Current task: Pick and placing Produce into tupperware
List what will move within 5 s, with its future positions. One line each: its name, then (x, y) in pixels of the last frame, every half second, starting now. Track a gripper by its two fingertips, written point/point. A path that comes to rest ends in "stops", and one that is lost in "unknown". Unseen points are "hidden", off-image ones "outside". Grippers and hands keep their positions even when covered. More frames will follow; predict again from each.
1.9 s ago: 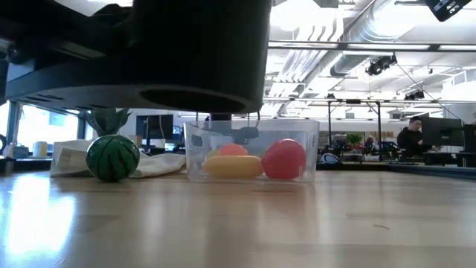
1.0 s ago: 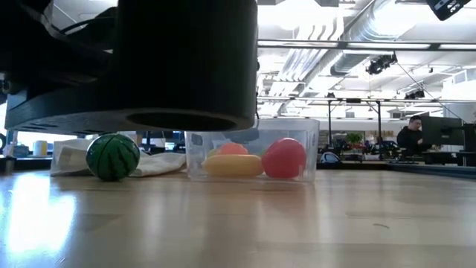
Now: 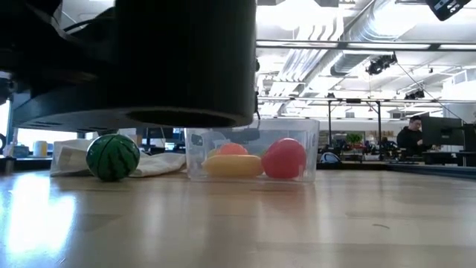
small red strawberry: hidden hidden (235, 127) (243, 109) (251, 92) (252, 106) (257, 125) (257, 140) (260, 144) (272, 158) (274, 162)
large red toy fruit: (284, 159) (284, 159) (284, 159) (284, 159) (284, 159) (284, 159) (284, 159) (285, 159) (287, 159) (296, 160) (297, 160)
robot's left gripper: (217, 167)/(227, 166) (217, 167)/(227, 166) (225, 142)/(235, 141) (237, 110)/(249, 109) (243, 99)/(257, 97) (245, 113)/(260, 112) (253, 133)/(268, 132) (252, 147)/(267, 146) (254, 150)/(269, 149) (256, 150)/(283, 147) (258, 125)/(283, 121)

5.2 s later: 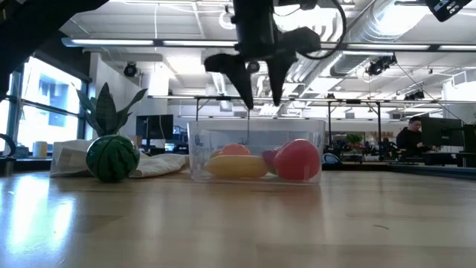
robot's left gripper: (253, 108)/(276, 105) (222, 101)/(234, 101) (223, 70)/(234, 68) (173, 67)/(185, 68) (109, 73)/(122, 75) (118, 95)/(138, 95) (109, 106)/(159, 108) (97, 135)/(151, 139) (91, 157)/(147, 160) (93, 168)/(149, 170) (96, 168)/(140, 170)

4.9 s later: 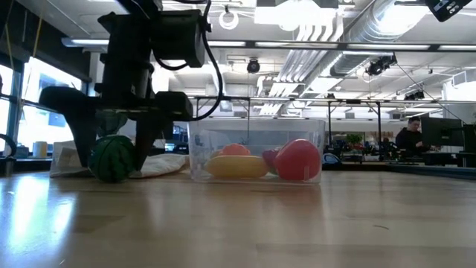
striped green toy watermelon: (113, 158) (112, 158) (114, 156) (133, 116) (201, 84) (242, 83) (254, 108) (251, 127) (249, 129) (249, 130) (249, 134)
robot's left gripper: (96, 168)/(142, 170) (96, 168)/(142, 170) (97, 166)/(142, 168) (118, 127)/(157, 128) (191, 73)/(223, 64) (227, 96)/(261, 87) (238, 120)/(273, 112) (235, 137)/(273, 132) (233, 140)/(271, 135) stops

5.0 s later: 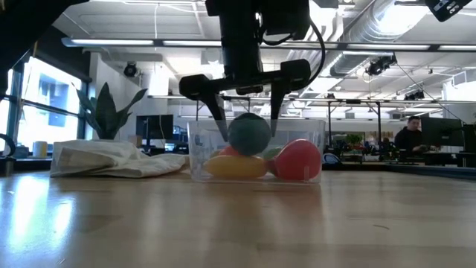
striped green toy watermelon: (249, 134) (253, 135) (263, 137) stops
robot's left gripper: (230, 140)/(273, 135) (230, 139)/(275, 133) (229, 105)/(279, 97) (201, 59)/(250, 50) (79, 42)/(143, 58) outside/(40, 79) outside outside outside outside outside

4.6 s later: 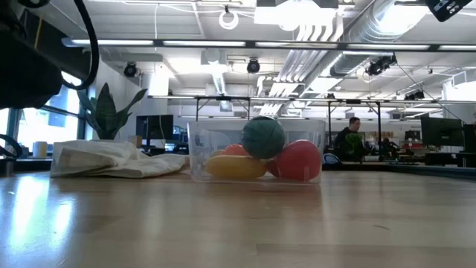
light green starfruit: hidden hidden hidden hidden hidden hidden (12, 71) (65, 56) (152, 33) (203, 51) (226, 86)
robot's left gripper: outside outside outside outside outside outside outside (67, 41)/(99, 36) (157, 35)/(184, 28) (193, 68)/(221, 63) (218, 102)/(246, 98)

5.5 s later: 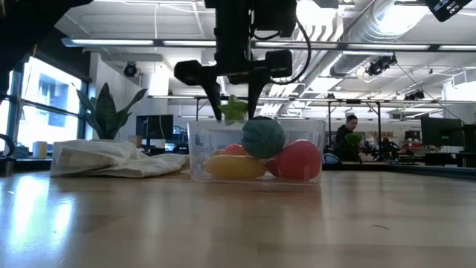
light green starfruit: (234, 110) (230, 124) (227, 137) (224, 149) (223, 151) (217, 156) stops
robot's left gripper: (222, 122)/(249, 120) (218, 130)/(244, 130) (220, 137)/(233, 137) (217, 137)/(236, 137) (224, 126)/(238, 125) (235, 54)/(249, 49) (241, 19)/(242, 17) (283, 1)/(283, 0) outside outside outside

